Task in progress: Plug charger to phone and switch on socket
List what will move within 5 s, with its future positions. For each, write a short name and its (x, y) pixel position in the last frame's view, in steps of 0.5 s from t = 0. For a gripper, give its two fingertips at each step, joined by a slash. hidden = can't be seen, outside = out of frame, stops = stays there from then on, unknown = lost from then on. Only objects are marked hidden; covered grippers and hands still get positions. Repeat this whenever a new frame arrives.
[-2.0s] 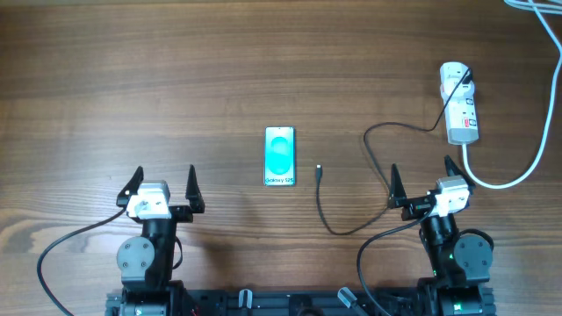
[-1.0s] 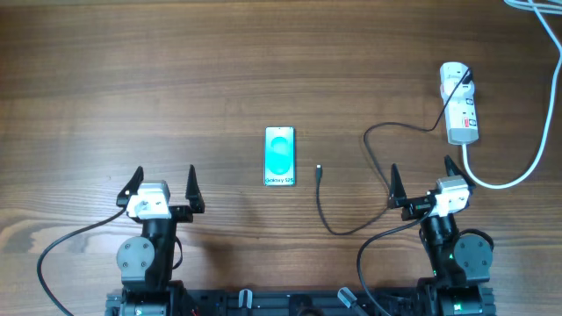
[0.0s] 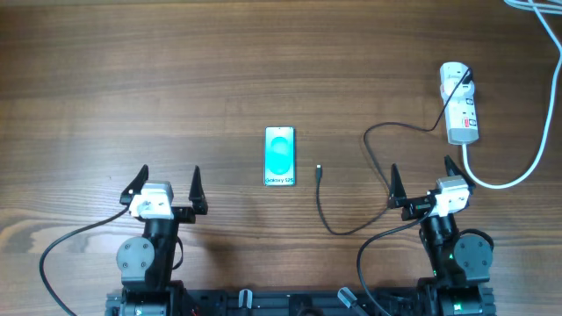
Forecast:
robot's left gripper: (148, 166)/(196, 168) (206, 165)/(245, 200) (199, 149)/(236, 167) (239, 145)/(262, 151) (257, 145)/(301, 152) (264, 150)/(306, 155) (277, 137)/(317, 143) (274, 137)/(314, 143) (265, 144)/(306, 142) (265, 146)/(304, 143) (260, 150)/(299, 147)

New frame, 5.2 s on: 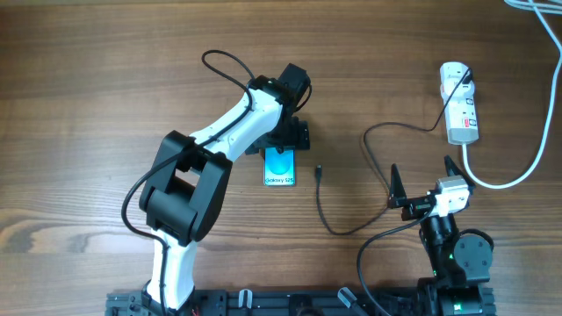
blue-screen smartphone: (279, 156) (279, 156) (279, 156) (279, 156) (279, 156) (280, 156) (281, 158) (285, 165) (290, 172) (288, 145) (281, 115)
robot's left gripper: (260, 150)/(299, 148) (260, 156)/(299, 152) (263, 156)/(301, 151) (261, 158)/(300, 157) (262, 157)/(300, 158) (267, 155)/(296, 156) (268, 156)/(294, 157) (268, 164)/(294, 165) (274, 170)/(300, 168) (300, 153)/(314, 133) (281, 127)/(283, 96)

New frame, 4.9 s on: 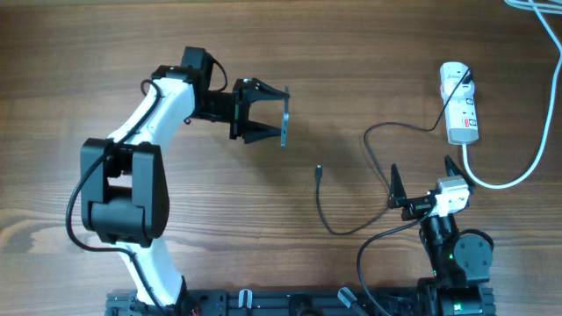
blue-screen smartphone: (285, 118) (276, 112) (275, 111) (275, 111) (275, 111) (275, 111) (275, 111) (275, 111) (275, 111) (275, 111) hidden
robot's left gripper: (284, 129)/(287, 99) (275, 124)/(276, 92) (275, 124)/(276, 92) (275, 124)/(276, 92) (275, 124)/(276, 92) (275, 124)/(276, 92) (275, 124)/(276, 92) (275, 124)/(276, 92) (275, 124)/(276, 92) (275, 124)/(276, 92) (277, 127)/(280, 96)
robot's right gripper: (394, 165)/(443, 157) (394, 165)/(443, 157) (394, 165)/(443, 157) (394, 165)/(443, 157) (394, 165)/(443, 157) (394, 165)/(443, 157) (394, 163)/(431, 161) (411, 179)/(391, 167) (380, 141)/(406, 147) (300, 155)/(338, 149) (254, 134)/(302, 126)

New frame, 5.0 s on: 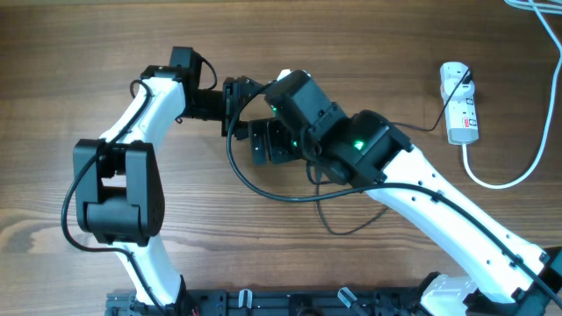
robot's left gripper: (276, 126)/(279, 95) (279, 131)/(283, 100) (279, 133)/(284, 102) (281, 134)/(287, 104) (279, 140)/(287, 95) (283, 127)/(288, 92) (297, 120)/(303, 79) (308, 110)/(314, 79) (308, 104)/(312, 80) (309, 100)/(312, 85) (310, 96)/(311, 89)
robot's right gripper: (253, 135)/(302, 126) (265, 120)/(311, 117) (265, 122)/(293, 121) (272, 118)/(287, 118) (282, 119)/(284, 119) (310, 96)/(311, 97) (310, 110)/(310, 112) (324, 98)/(324, 100) (321, 98)/(321, 99) (317, 96)/(317, 97) (312, 94)/(312, 96)

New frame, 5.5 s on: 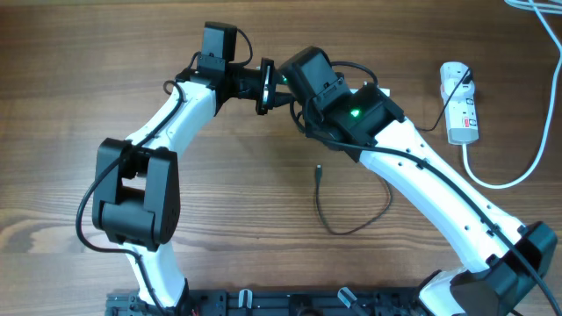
blue-screen smartphone: hidden hidden (304, 98) (287, 114) (276, 121) (276, 121) (276, 121) (276, 121) (276, 121) (276, 121) (284, 95)
robot's left gripper: (310, 97)/(311, 88) (310, 93)/(311, 92) (303, 90)/(303, 90) (286, 110)/(286, 110) (271, 117)/(271, 116) (270, 117)/(271, 117) (270, 117)/(271, 117) (270, 117)/(271, 117) (270, 117)/(270, 117) (270, 117)/(271, 117) (285, 93)/(285, 93)
robot's right gripper: (318, 94)/(318, 96) (316, 77)/(319, 113) (336, 87)/(379, 114) (320, 151)/(364, 157) (314, 178)/(341, 180) (313, 176)/(334, 178) (309, 178)/(330, 179) (317, 180)/(326, 181) (316, 181)/(324, 181) (319, 181)/(321, 181) (316, 177)/(317, 177)

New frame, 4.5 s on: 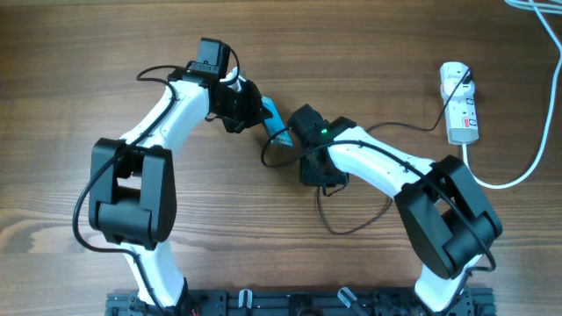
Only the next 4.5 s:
blue-screen smartphone: (276, 121) (284, 95) (294, 62) (313, 73) (331, 85) (335, 87) stops
black charger cable: (377, 165) (376, 163) (380, 159) stops
robot's left gripper: (270, 117)/(271, 117) (285, 93)/(285, 93) (293, 58)/(293, 58) (339, 85)/(339, 85) stops
robot's right gripper: (319, 181)/(321, 181) (316, 177)/(317, 177) (326, 159)/(326, 159) (333, 167)/(334, 167) (336, 161)/(336, 161) (335, 157)/(336, 157) stops

